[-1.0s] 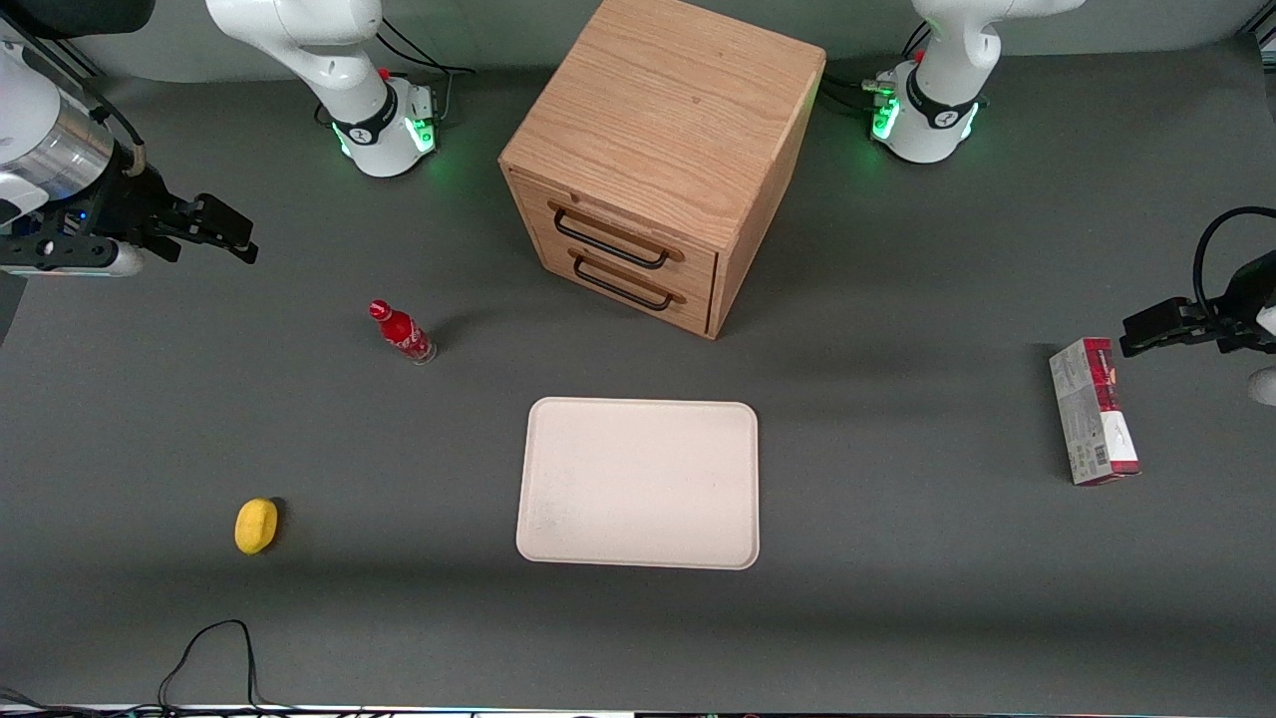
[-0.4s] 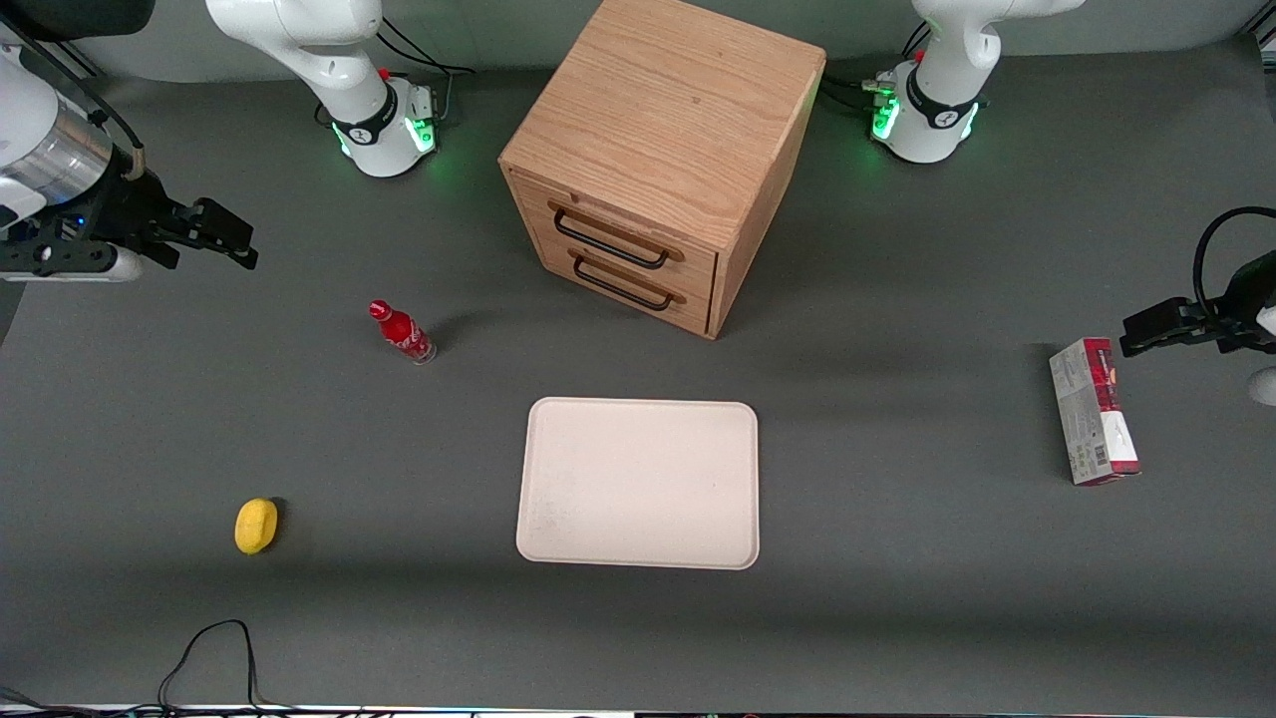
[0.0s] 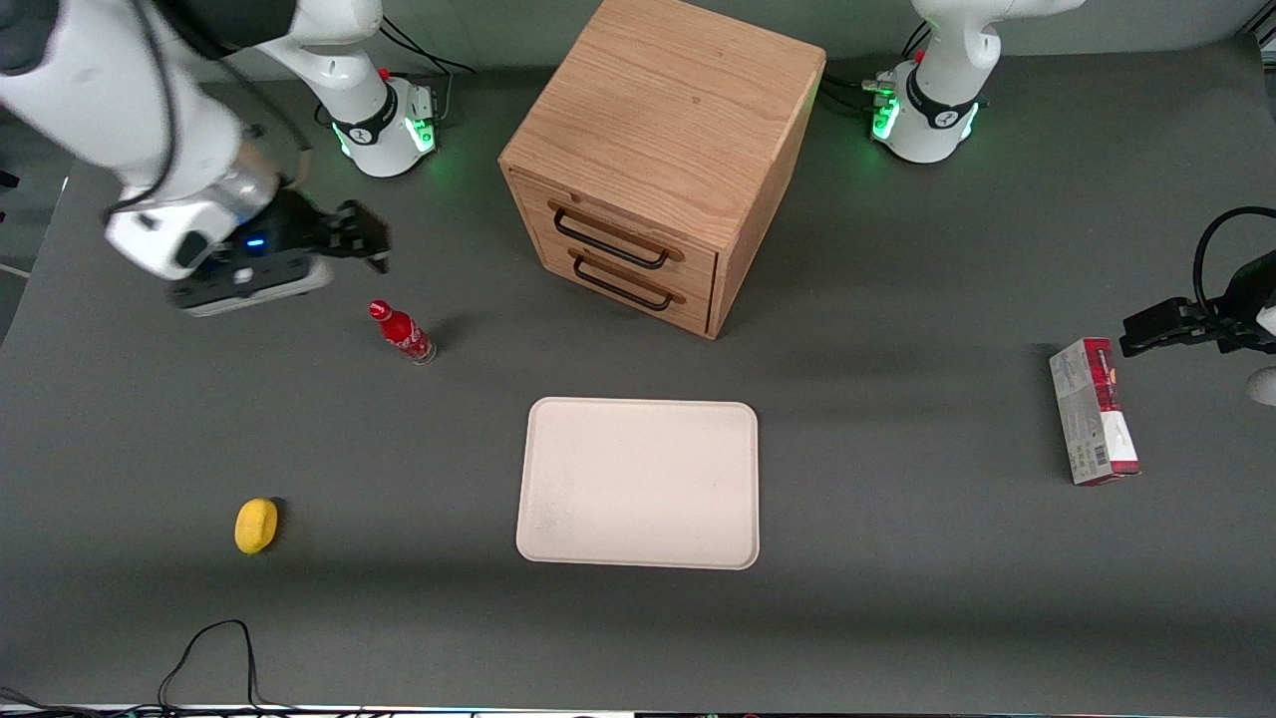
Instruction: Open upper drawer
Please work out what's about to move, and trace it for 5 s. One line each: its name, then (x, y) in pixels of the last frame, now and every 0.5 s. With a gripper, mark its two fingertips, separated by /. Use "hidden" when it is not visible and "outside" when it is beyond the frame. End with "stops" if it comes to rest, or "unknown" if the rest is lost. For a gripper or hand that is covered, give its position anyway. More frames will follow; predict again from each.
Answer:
upper wooden drawer with black handle: (650, 170) (650, 170) (650, 170) (650, 170) (644, 180) (635, 198) (624, 217) (599, 263) (579, 300) (574, 309) (574, 309)
gripper: (309, 287)/(383, 267) (495, 230)/(552, 179) (548, 255)/(580, 192) (567, 288)/(594, 229) (587, 297)/(611, 240) (584, 306)/(608, 249) (567, 340)/(593, 284) (511, 415)/(540, 358) (476, 460)/(508, 401) (435, 478)/(475, 414) (281, 428)/(351, 380)

